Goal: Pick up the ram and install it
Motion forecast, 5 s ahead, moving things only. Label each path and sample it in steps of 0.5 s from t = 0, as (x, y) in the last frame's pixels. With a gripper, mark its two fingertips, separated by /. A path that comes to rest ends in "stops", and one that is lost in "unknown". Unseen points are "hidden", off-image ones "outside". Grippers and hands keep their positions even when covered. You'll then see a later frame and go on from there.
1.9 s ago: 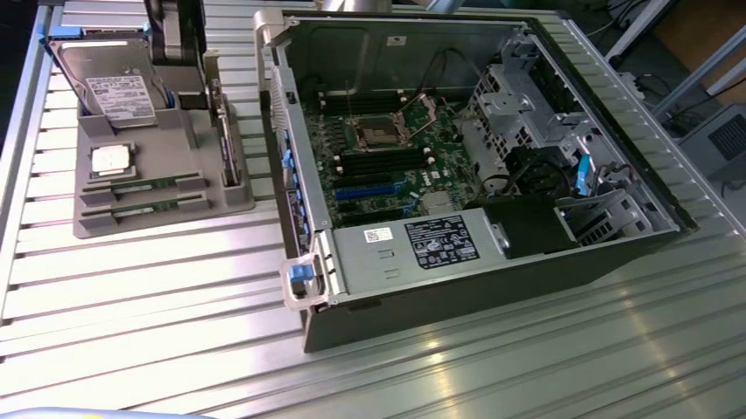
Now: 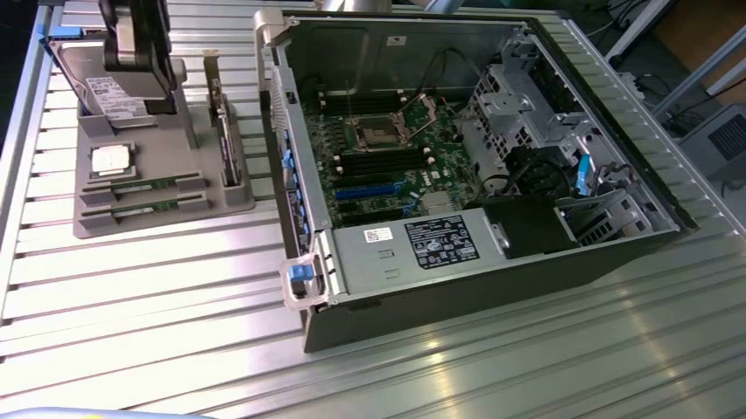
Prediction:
black robot gripper: (162, 114)/(162, 107) (153, 116)/(153, 109) (148, 118)/(148, 111) (142, 120)/(142, 113) (136, 121)/(136, 114) (131, 123)/(131, 116) (125, 123)/(125, 116) (118, 125)/(118, 118) (111, 126)/(111, 119) (106, 127)/(106, 120) (101, 129)/(101, 122)

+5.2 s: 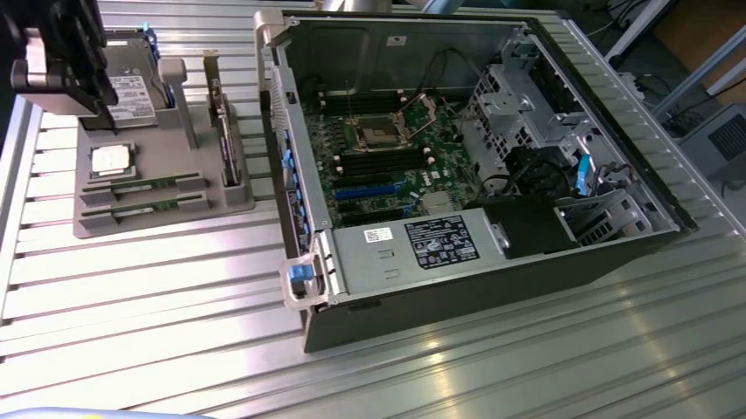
black robot gripper: (100, 129)/(100, 122) (99, 132)/(99, 125) (100, 134)/(100, 127) (100, 136)/(100, 129) (100, 138)/(100, 131) (100, 139)/(100, 132) (100, 140)/(100, 133) stops

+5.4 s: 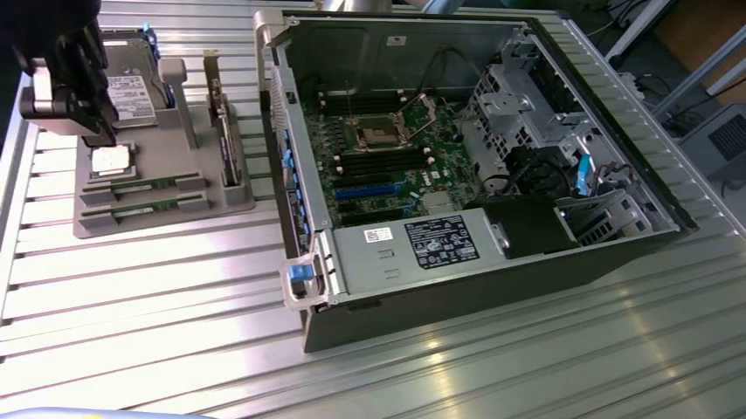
black robot gripper: (101, 145)/(101, 139) (101, 147)/(101, 140) (101, 148)/(101, 141) (102, 150)/(102, 143) (103, 151)/(103, 144) (104, 155)/(104, 148) (105, 158)/(105, 151) (107, 160)/(107, 153) (108, 162)/(108, 155) stops

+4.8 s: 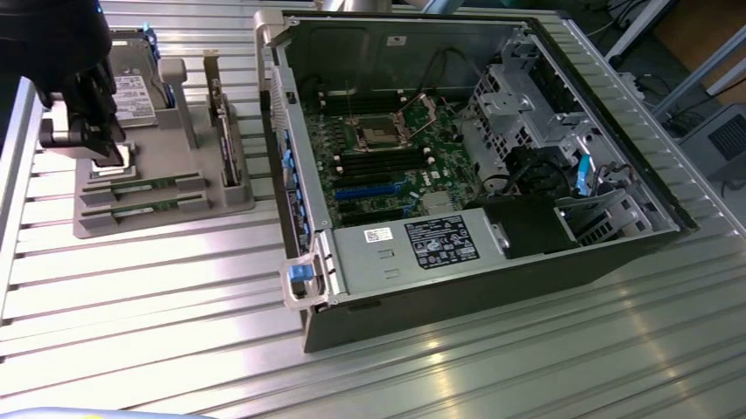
black robot gripper: (110, 165)/(110, 158) (114, 166)/(114, 159) (119, 167)/(119, 160) (121, 168)/(121, 161) (122, 168)/(122, 161) (124, 169)/(124, 162) (125, 169)/(125, 162) (125, 169)/(125, 162) stops

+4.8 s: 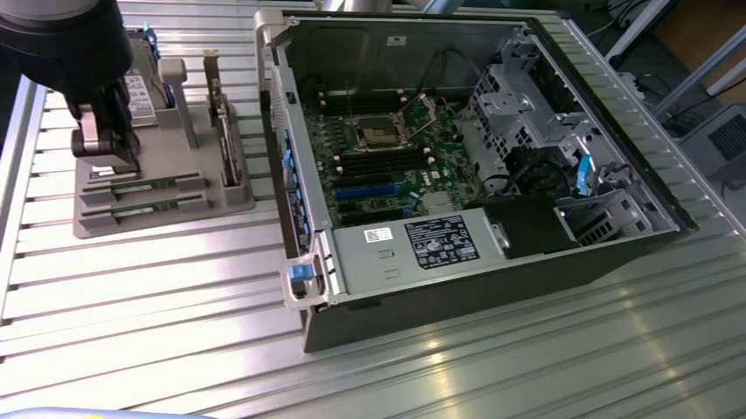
black robot gripper: (128, 172)/(128, 165) (130, 174)/(130, 167) (132, 175)/(132, 168) (132, 175)/(132, 168) (133, 176)/(133, 169) (134, 177)/(134, 170) (135, 178)/(135, 171) (139, 179)/(139, 172) (142, 180)/(142, 173) stops

